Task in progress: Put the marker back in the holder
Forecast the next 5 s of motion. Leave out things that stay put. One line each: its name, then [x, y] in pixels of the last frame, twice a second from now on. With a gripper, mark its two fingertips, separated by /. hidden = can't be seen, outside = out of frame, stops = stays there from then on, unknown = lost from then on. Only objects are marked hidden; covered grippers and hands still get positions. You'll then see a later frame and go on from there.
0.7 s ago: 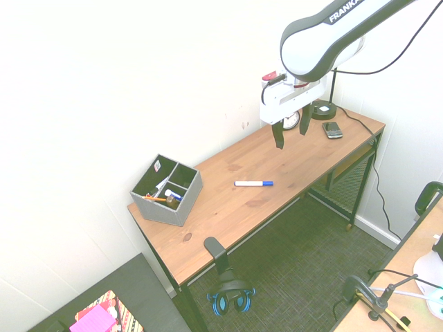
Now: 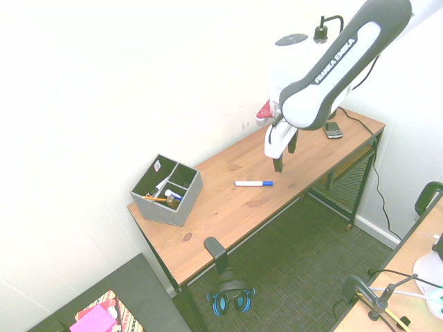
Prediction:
white marker with blue cap: [254, 183] [254, 183] [254, 183] [254, 184] [254, 185] [234, 176] [214, 167] [201, 170] [187, 172] [183, 178] [186, 186]
robot gripper: [278, 172]/[291, 154] [268, 185]/[277, 165] [258, 195]/[265, 176] [256, 191]/[261, 179] [258, 189]/[260, 183] [236, 181]/[240, 175] [215, 172]/[220, 167] [200, 173]/[206, 171] [184, 174]/[191, 174] [177, 175]/[187, 177] [176, 177]/[190, 181]

